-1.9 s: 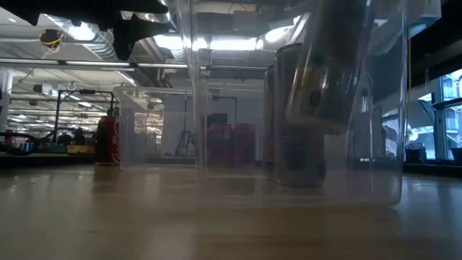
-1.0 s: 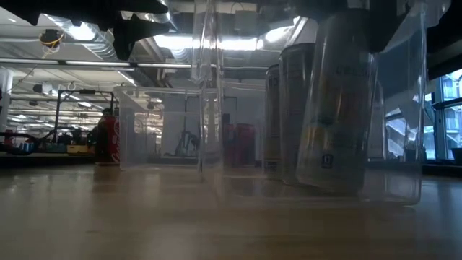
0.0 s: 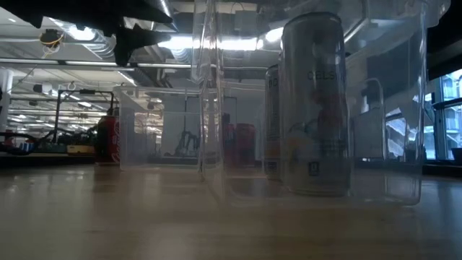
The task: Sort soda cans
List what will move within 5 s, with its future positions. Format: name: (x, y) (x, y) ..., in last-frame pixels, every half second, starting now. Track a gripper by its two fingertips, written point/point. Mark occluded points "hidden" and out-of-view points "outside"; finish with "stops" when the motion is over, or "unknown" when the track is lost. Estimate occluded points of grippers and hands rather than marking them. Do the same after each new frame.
dark slim can: hidden hidden hidden hidden hidden hidden hidden hidden hidden (125, 100) (139, 66)
robot's left gripper: (171, 40)/(172, 23) (168, 57)/(178, 30) (137, 40)/(158, 30) (135, 58)/(158, 52) (119, 93)/(143, 94) (115, 106)/(139, 108) (115, 113)/(139, 115) (117, 113)/(135, 115) (118, 113)/(133, 114) (118, 88)/(132, 88) (121, 45)/(134, 42)
robot's right gripper: outside outside outside outside/(405, 6) outside/(403, 4) outside/(403, 3) outside/(403, 3) outside/(403, 3) outside/(401, 1) outside outside

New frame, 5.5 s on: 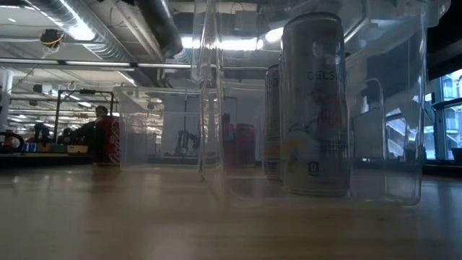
dark slim can: (157, 25) (212, 6) (234, 9) (241, 42) (246, 81) (249, 120) stops
robot's left gripper: (145, 4)/outside outside outside (228, 6)/outside (235, 52)/(243, 38) (243, 81)/(253, 72) (242, 82)/(252, 72) (239, 76)/(250, 66) (223, 42)/(227, 26) (206, 12)/outside (206, 11)/outside
robot's right gripper: outside outside/(401, 0) outside outside outside outside outside outside outside/(420, 7) outside outside

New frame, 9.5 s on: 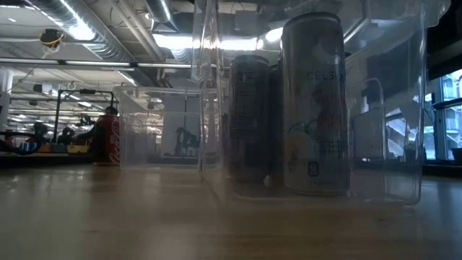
dark red soda can: hidden (446, 45) (384, 27) (348, 19) (327, 16) (317, 20) (312, 24) (310, 27) hidden hidden hidden
robot's right gripper: outside outside outside/(393, 15) (332, 26)/(344, 32) (311, 48)/(325, 51) (302, 94)/(316, 94) (299, 116)/(313, 116) (296, 131)/(309, 129) (295, 134)/(311, 131) (296, 123)/(314, 122) (334, 88)/(346, 92)

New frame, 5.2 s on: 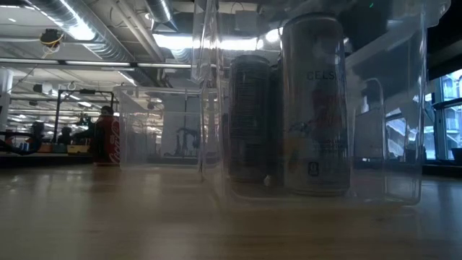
robot's left gripper: (210, 9)/outside (210, 9)/outside (214, 5)/outside (216, 4)/outside (185, 31)/(192, 22) (158, 35)/(163, 33) (147, 41)/(151, 40) (146, 40)/(141, 35) (135, 56)/(149, 58) (110, 83)/(131, 90) (100, 109)/(122, 115)
robot's right gripper: (361, 71)/(369, 78) (428, 26)/(414, 50) outside outside outside outside/(456, 28) outside outside/(460, 35) outside/(460, 35) outside/(454, 33) outside/(453, 33)

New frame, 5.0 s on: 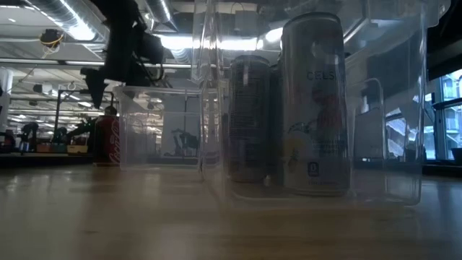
red Coca-Cola can: (108, 141) (108, 141) (108, 141) (106, 141) (105, 141) (119, 101) (147, 52) (191, 24) (237, 12) (273, 7) (300, 6)
clear plastic bin: (163, 129) (163, 129) (156, 117) (162, 121) (167, 125) stops
robot's left gripper: (100, 109)/(122, 115) (100, 127)/(122, 131) (100, 130)/(123, 135) (103, 130)/(121, 134) (101, 129)/(117, 132) (114, 92)/(130, 91) (135, 48)/(149, 40) (184, 22)/(195, 3) (230, 19)/outside (268, 13)/outside (290, 7)/outside
robot's right gripper: outside/(453, 33) outside/(449, 31) outside/(449, 31) outside/(449, 31) outside/(449, 31) outside/(446, 31) outside/(442, 29) outside/(419, 17) outside/(393, 4) outside/(367, 1) outside

